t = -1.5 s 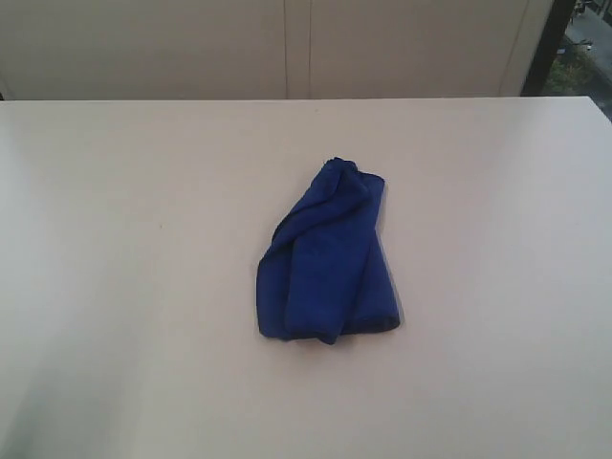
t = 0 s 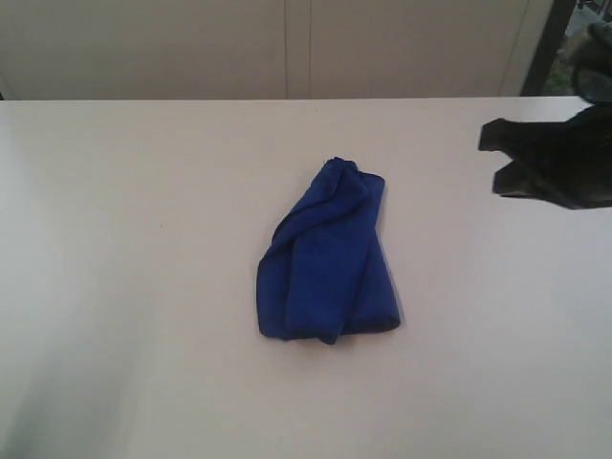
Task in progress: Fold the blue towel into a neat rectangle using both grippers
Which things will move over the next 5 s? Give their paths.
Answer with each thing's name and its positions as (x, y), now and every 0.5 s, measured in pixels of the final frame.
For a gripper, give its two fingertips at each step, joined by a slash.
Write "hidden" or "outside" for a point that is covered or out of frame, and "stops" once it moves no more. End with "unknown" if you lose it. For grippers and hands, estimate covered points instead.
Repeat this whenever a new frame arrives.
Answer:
right gripper: (493, 186)/(499, 195) (395, 177)/(408, 192) (357, 186)/(372, 203) (356, 182)/(365, 194) (359, 177)/(364, 185) (359, 177)/(364, 186) (360, 177)/(364, 186) (359, 177)/(364, 186) (352, 182)/(359, 190) (352, 183)/(359, 190) (357, 180)/(361, 186)

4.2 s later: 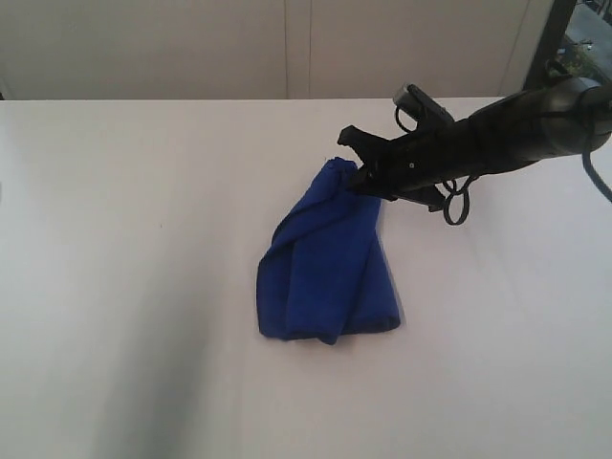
blue towel: (329, 262) (329, 262) (329, 262) (329, 262) (329, 262) (329, 261) (328, 246) (331, 229) (340, 206) (341, 224) (336, 270)
left gripper: outside (242, 157)/(237, 170) (299, 164)/(295, 176) (332, 162)/(328, 175) (344, 168)/(340, 178) (342, 167)/(340, 173) (297, 151)/(294, 157) (227, 111)/(221, 117) (147, 48)/(139, 52) (103, 52)/(94, 55) (82, 105)/(73, 109)
right gripper: (348, 186)/(356, 193) (355, 181)/(360, 188) (357, 180)/(361, 186) (357, 180)/(361, 186) (357, 180)/(362, 186) (357, 177)/(362, 185) (383, 155)/(388, 162) (462, 126)/(469, 132) (556, 90)/(564, 95) (590, 82)/(599, 86) (592, 95)/(601, 100)

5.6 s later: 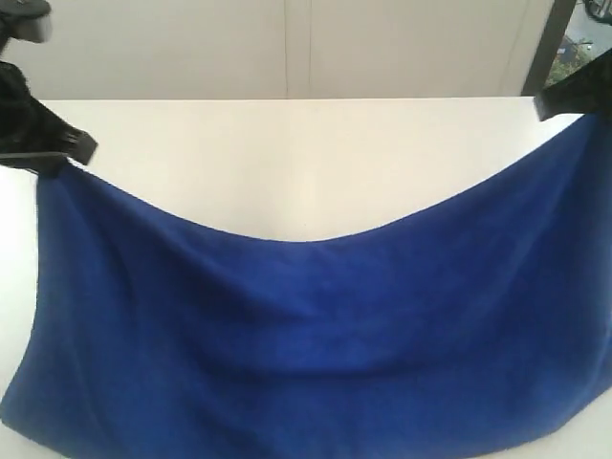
blue towel: (330, 325) (327, 287) (322, 276) (316, 270) (314, 269) stops
left gripper: (57, 169)/(49, 173) (113, 174)/(105, 178) (108, 178)/(100, 182) (95, 182)/(87, 186) (97, 181)/(89, 184) (99, 180)/(91, 183) (97, 184)/(90, 189) (80, 212)/(74, 219) (87, 232)/(79, 238) (91, 245)/(82, 250) (81, 232)/(73, 237)
right gripper: (595, 111)/(603, 116) (514, 154)/(522, 159) (525, 160)/(534, 164) (522, 164)/(531, 169) (533, 161)/(541, 166) (543, 158)/(552, 162) (545, 158)/(554, 162) (514, 168)/(521, 173) (509, 178)/(517, 183) (508, 184)/(517, 188) (520, 173)/(528, 178)

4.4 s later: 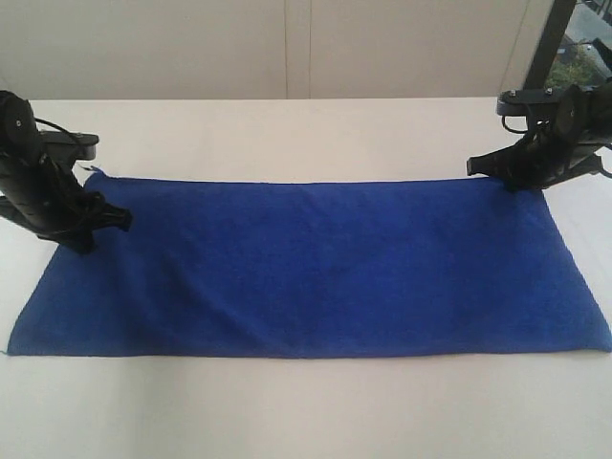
blue towel: (311, 269) (310, 269) (309, 269) (309, 269) (309, 269) (309, 269) (310, 270) (311, 271) (311, 271) (311, 270) (349, 272)
left gripper: (93, 248)/(84, 252) (83, 234)/(75, 239) (73, 221)/(65, 226) (53, 192)/(47, 199) (35, 184)/(29, 192) (28, 229)/(21, 237) stops
right gripper: (506, 186)/(514, 190) (518, 176)/(526, 180) (529, 165)/(537, 169) (557, 207)/(565, 211) (569, 271)/(578, 275) (574, 314)/(582, 318) (588, 281)/(596, 285) (591, 252)/(602, 256) (558, 238)/(577, 241) (551, 245)/(563, 248) (586, 254)/(590, 257)

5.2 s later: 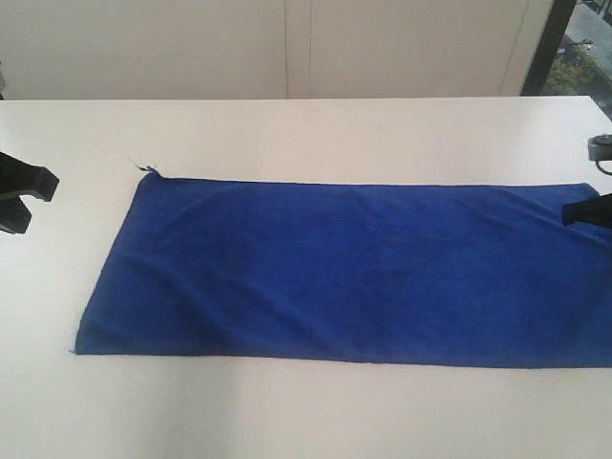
blue towel: (375, 273) (397, 271) (352, 270) (302, 258) (266, 269) (260, 273) (260, 273) (260, 273) (279, 271) (323, 272) (353, 283)
right gripper: (610, 258)/(610, 261) (601, 217)/(602, 221) (523, 156)/(531, 161) (341, 116)/(349, 121) (180, 192)/(187, 197) (153, 182)/(188, 181) (308, 176)/(322, 177) (350, 189)/(360, 190) (378, 204)/(389, 205) (442, 237)/(452, 238) (487, 277)/(496, 278)

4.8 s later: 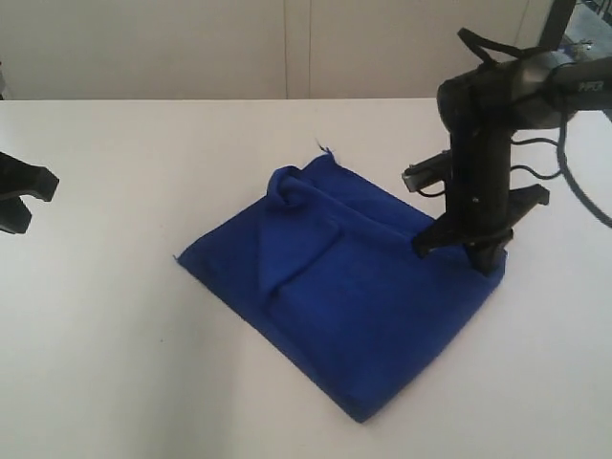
blue towel: (346, 277) (362, 293) (362, 293) (367, 288) (397, 264) (410, 255) (415, 252) (399, 256) (371, 263) (363, 267) (356, 270)
right gripper: (481, 272)/(491, 273) (495, 284)/(505, 286) (385, 170)/(393, 172) (387, 179)/(395, 180) (438, 180)/(447, 181) (404, 171)/(412, 173) (355, 204)/(364, 206) (307, 268)/(315, 270) (295, 260)/(304, 262) (334, 213)/(342, 215) (371, 168)/(380, 173)

